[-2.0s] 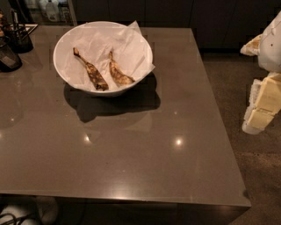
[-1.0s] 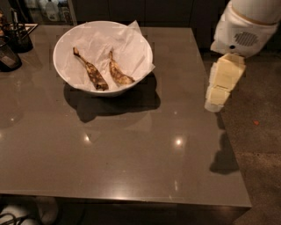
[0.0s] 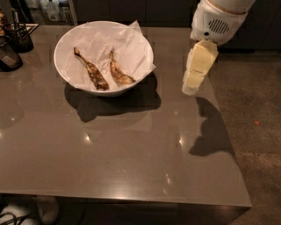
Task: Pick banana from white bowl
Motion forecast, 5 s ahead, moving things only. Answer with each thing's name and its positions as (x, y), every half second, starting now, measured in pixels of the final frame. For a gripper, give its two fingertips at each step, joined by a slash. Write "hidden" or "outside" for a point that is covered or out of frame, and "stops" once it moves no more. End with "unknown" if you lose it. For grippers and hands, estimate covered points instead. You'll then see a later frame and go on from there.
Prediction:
robot gripper: (188, 93)/(191, 80) (167, 78)/(170, 67) (153, 74)/(157, 63) (138, 68)/(143, 58) (132, 64)/(137, 54) (122, 65)/(129, 56) (114, 65)/(122, 57) (110, 67)/(119, 59) (106, 71)/(117, 62) (108, 74)/(120, 64) (110, 76)/(121, 67)

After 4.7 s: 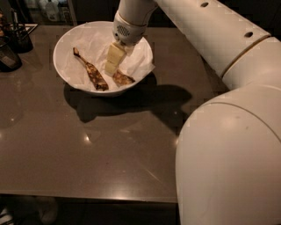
overripe spotted banana: (119, 73) (119, 73) (119, 73) (119, 73) (119, 73) (119, 73) (119, 73) (119, 74) (119, 70) (120, 64) (115, 63)
robot gripper: (108, 75)/(120, 65) (110, 77)/(122, 67) (112, 79)/(124, 69) (111, 81)/(124, 72) (111, 82)/(124, 73) (111, 84)/(124, 75) (112, 84)/(124, 75) (114, 83)/(122, 75) (116, 78)/(122, 70) (118, 73)/(123, 65) (114, 73)/(119, 64)

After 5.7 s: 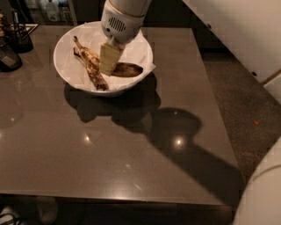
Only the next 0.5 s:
overripe spotted banana: (106, 64) (100, 80)
robot gripper: (105, 75)/(110, 65) (98, 92)/(104, 81)

